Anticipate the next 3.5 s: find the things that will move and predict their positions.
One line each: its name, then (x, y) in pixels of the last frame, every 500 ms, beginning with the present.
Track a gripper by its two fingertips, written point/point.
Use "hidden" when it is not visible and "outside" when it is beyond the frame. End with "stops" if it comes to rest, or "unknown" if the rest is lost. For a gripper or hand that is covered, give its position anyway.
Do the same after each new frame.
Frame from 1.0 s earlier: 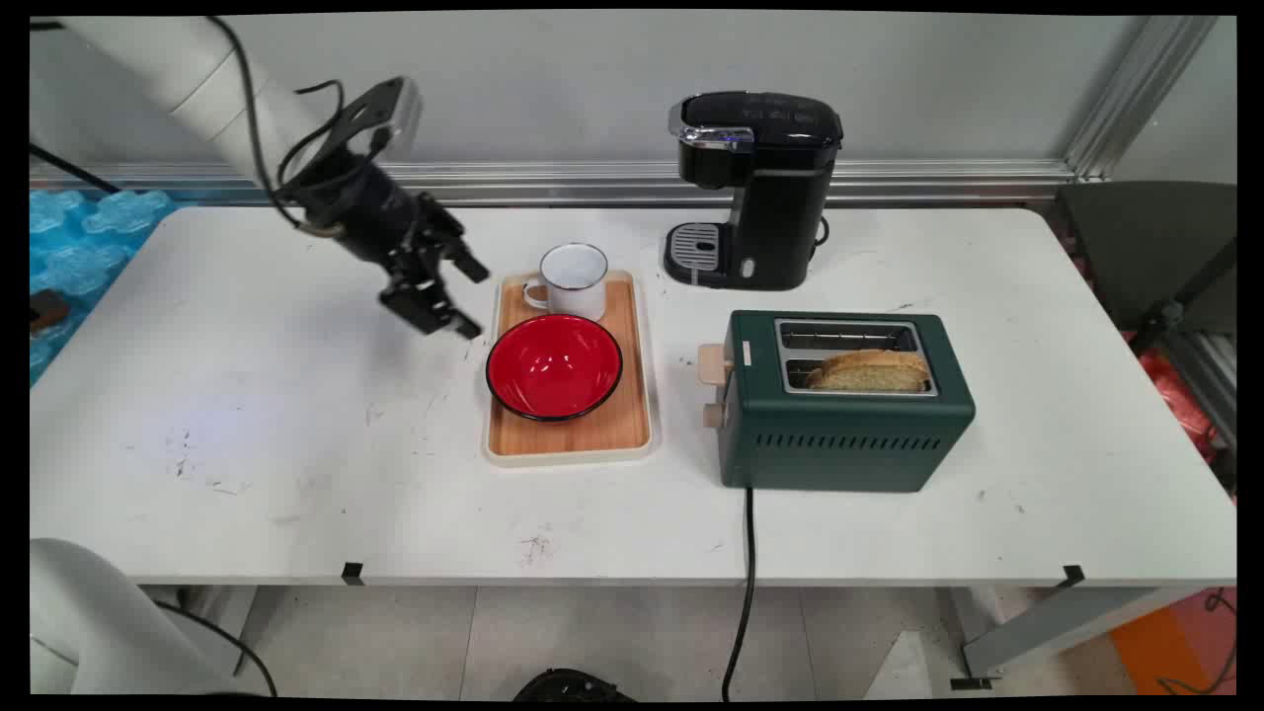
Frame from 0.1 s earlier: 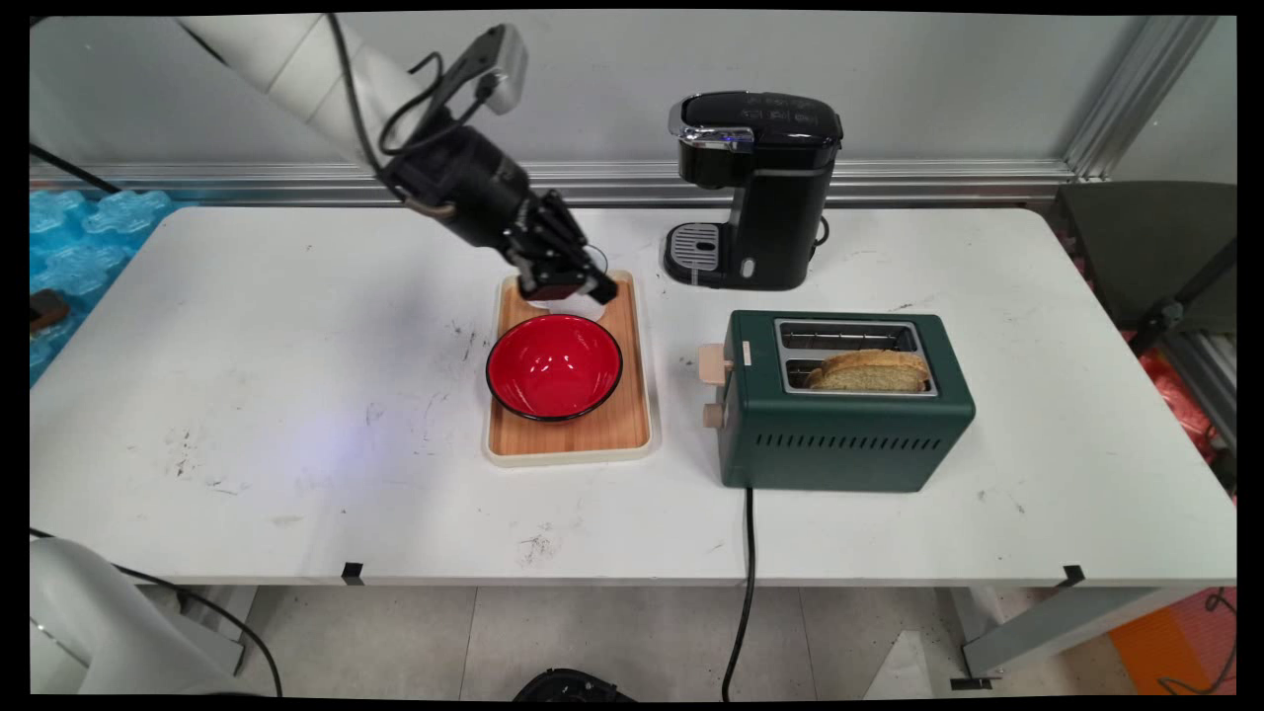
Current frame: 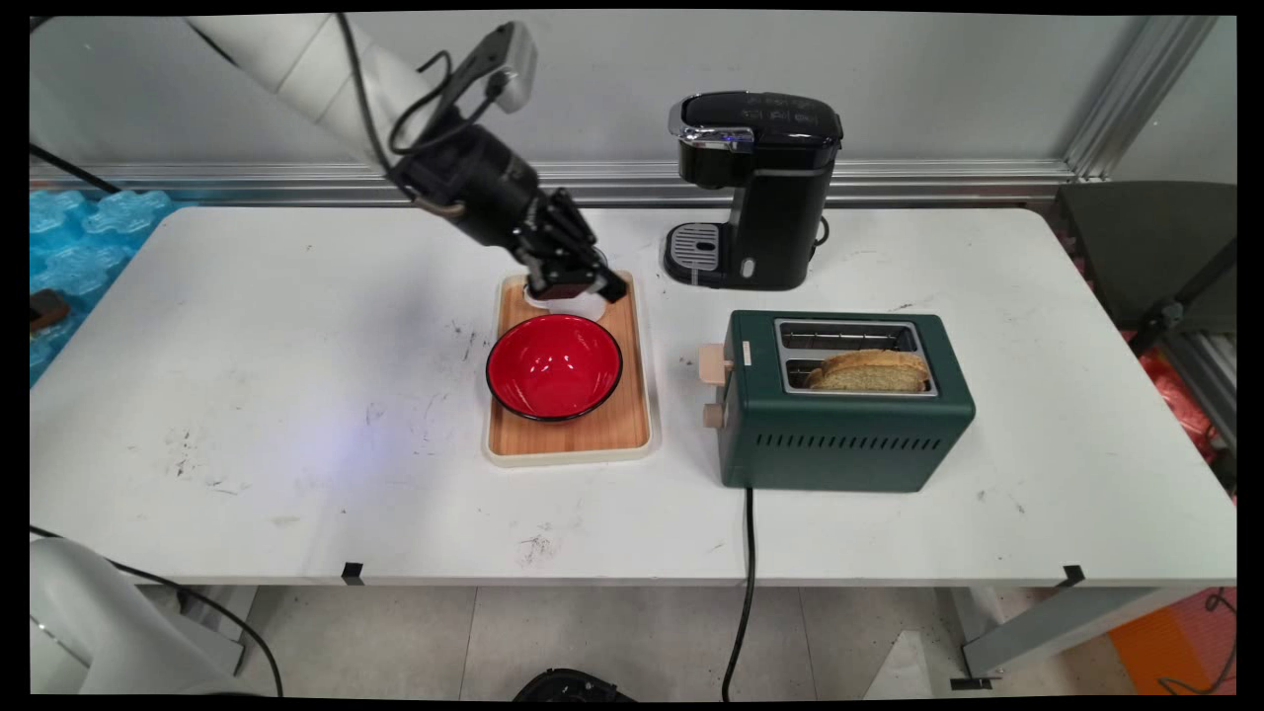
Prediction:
beige toaster lever: (713, 363) (713, 363) (713, 363) (713, 363) (712, 368) (711, 373) (710, 383) (709, 393)
black robot gripper: (612, 300)/(624, 286) (672, 304)/(682, 292) (705, 334)/(715, 320) (708, 353)/(718, 339) (708, 363)/(718, 350) (705, 367)/(715, 355) (704, 378)/(714, 366) (701, 391)/(711, 379)

